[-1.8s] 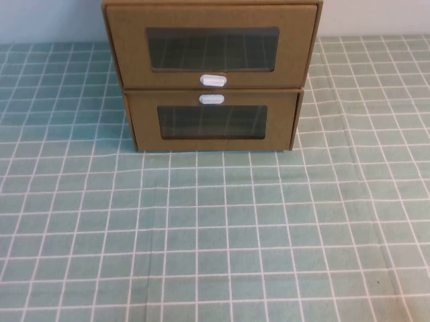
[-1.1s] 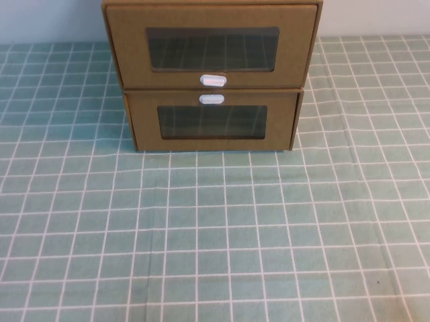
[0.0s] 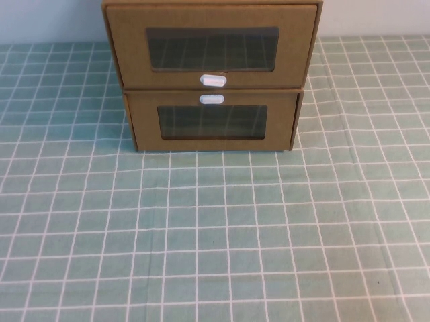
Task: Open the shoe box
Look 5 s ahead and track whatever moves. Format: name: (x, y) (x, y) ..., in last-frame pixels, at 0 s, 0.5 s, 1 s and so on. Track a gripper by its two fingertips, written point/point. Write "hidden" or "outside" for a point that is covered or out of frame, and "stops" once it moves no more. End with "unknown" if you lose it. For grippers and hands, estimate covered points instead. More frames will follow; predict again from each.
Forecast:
brown cardboard shoe box drawer with window and white handle: (212, 46) (212, 46) (212, 46) (212, 46) (216, 47) (220, 48) (225, 53) (227, 55) (227, 55) (225, 53) (226, 63)
right gripper: outside outside outside outside outside (243, 62)/(234, 94) (230, 78)/(222, 107) (230, 86)/(222, 111) (228, 83)/(221, 104) (224, 81)/(219, 92) (225, 105)/(221, 114)

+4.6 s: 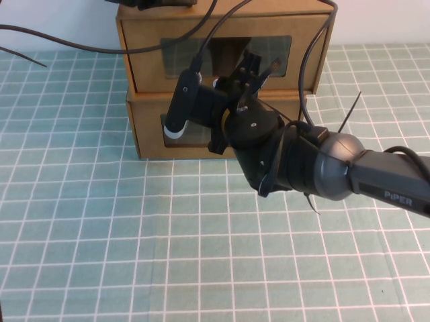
brown cardboard shoe box drawer with window and white handle: (224, 52) (226, 66) (228, 80) (230, 94) stops
right gripper: (223, 80)/(220, 89) (225, 111)/(222, 120) (227, 142)/(224, 150) (229, 172)/(226, 181) (259, 138)/(239, 169) (277, 117)/(247, 161) outside outside outside outside outside

